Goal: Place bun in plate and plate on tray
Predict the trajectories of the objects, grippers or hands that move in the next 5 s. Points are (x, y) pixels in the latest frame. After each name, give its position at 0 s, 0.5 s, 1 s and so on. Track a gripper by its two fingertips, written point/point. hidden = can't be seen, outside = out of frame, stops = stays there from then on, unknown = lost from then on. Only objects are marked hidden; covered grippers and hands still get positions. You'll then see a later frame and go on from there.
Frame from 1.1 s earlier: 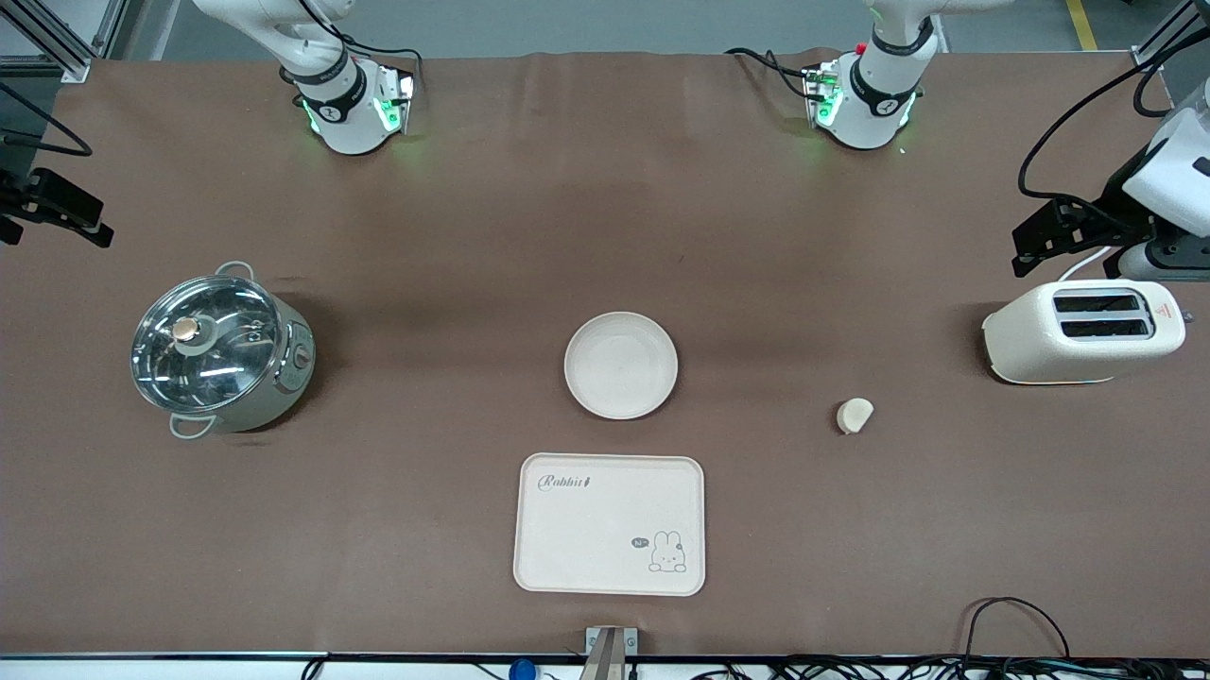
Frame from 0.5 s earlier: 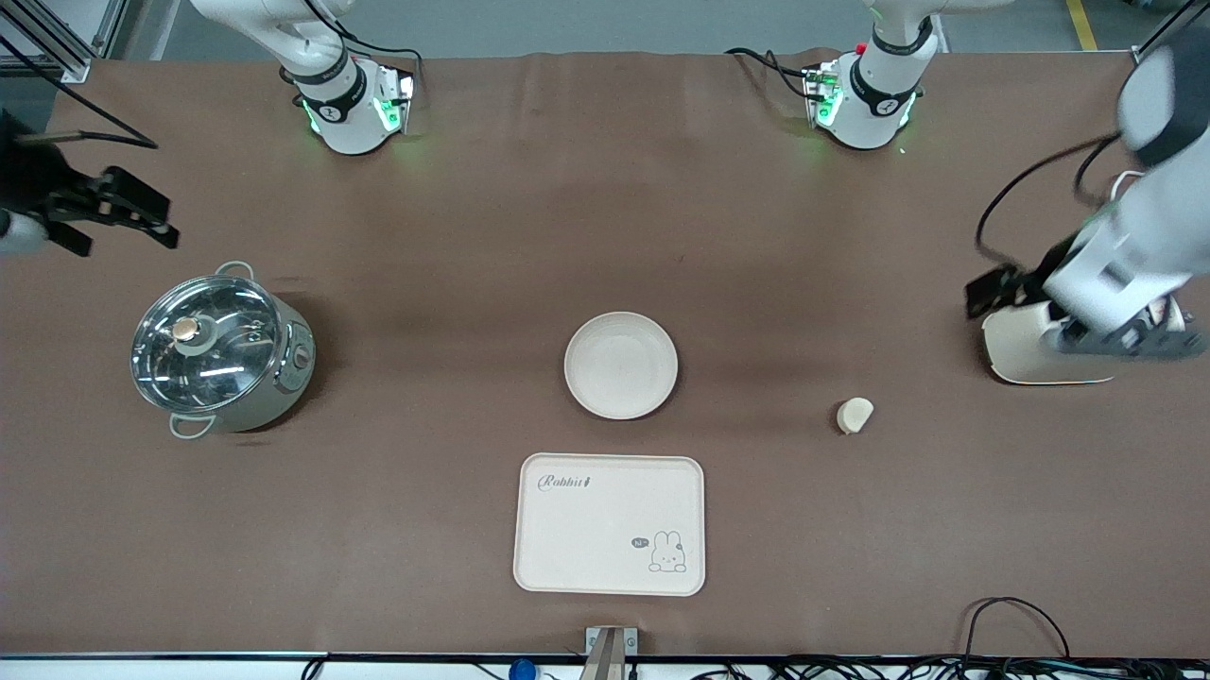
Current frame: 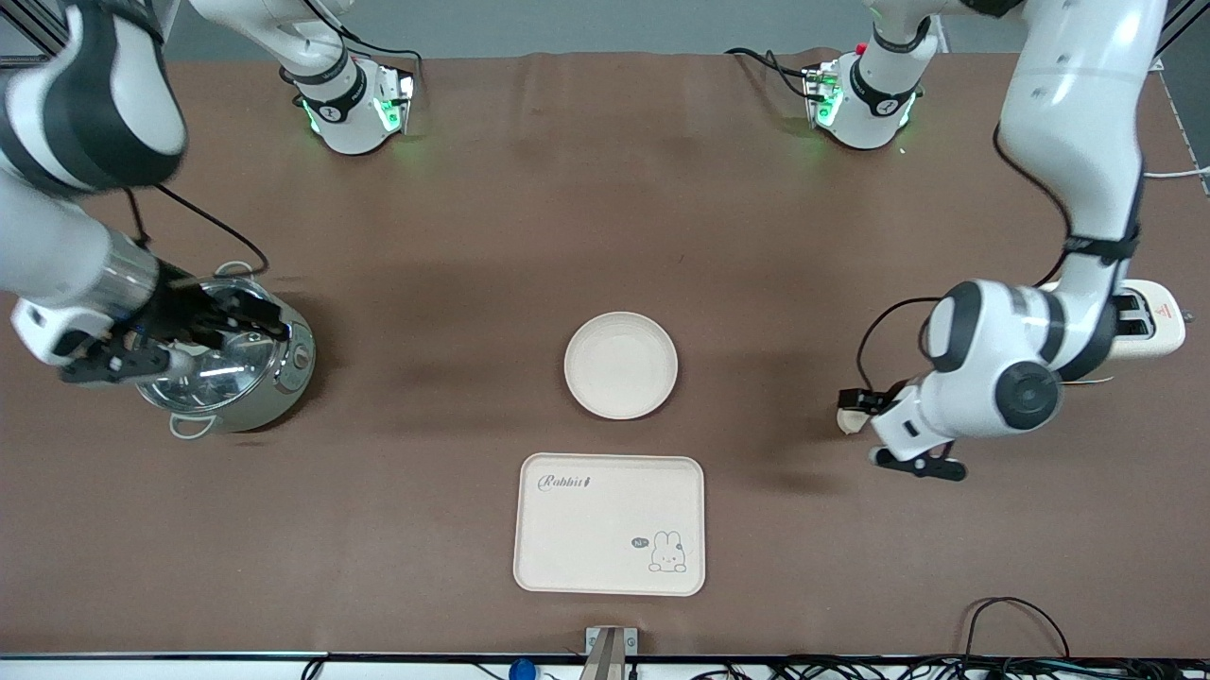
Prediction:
small white bun: (855, 416) hidden hidden hidden hidden (641, 406) (639, 413) (630, 450) (611, 519) (606, 532) (604, 537)
round cream plate: (620, 365) (620, 365) (620, 365) (620, 365) (620, 365) (619, 376) (618, 390) (615, 428) (596, 494) (592, 508) (590, 514)
robot's left gripper: (845, 405)/(897, 415) (819, 413)/(863, 422) (818, 415)/(828, 418) (702, 403)/(708, 403) (628, 390)/(641, 386) (615, 395)/(660, 385) (643, 398)/(693, 391) (848, 419)/(916, 422) (964, 299)/(1046, 299) (986, 284)/(1066, 283) (1016, 268)/(1097, 266)
robot's right gripper: (224, 343)/(284, 335) (355, 370)/(403, 364) (472, 365)/(517, 361) (526, 360)/(569, 359) (557, 376)/(578, 376) (567, 379)/(569, 379) (565, 389)/(567, 389) (556, 429)/(558, 429) (535, 497)/(537, 497) (533, 515)/(535, 515) (535, 514)/(537, 515)

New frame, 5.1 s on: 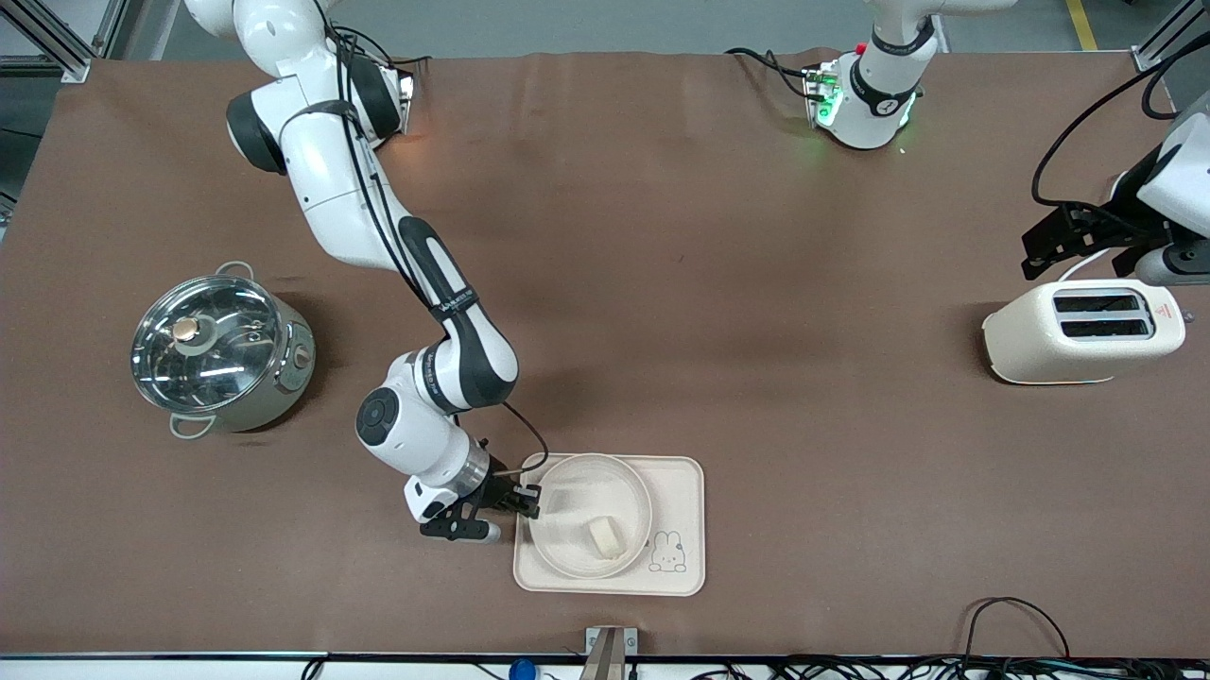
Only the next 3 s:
robot's right gripper: (533, 515)/(535, 515) (532, 516)/(538, 516) (532, 513)/(573, 512) (411, 469)/(465, 470) (175, 362)/(233, 366) outside/(76, 251) outside/(77, 225)

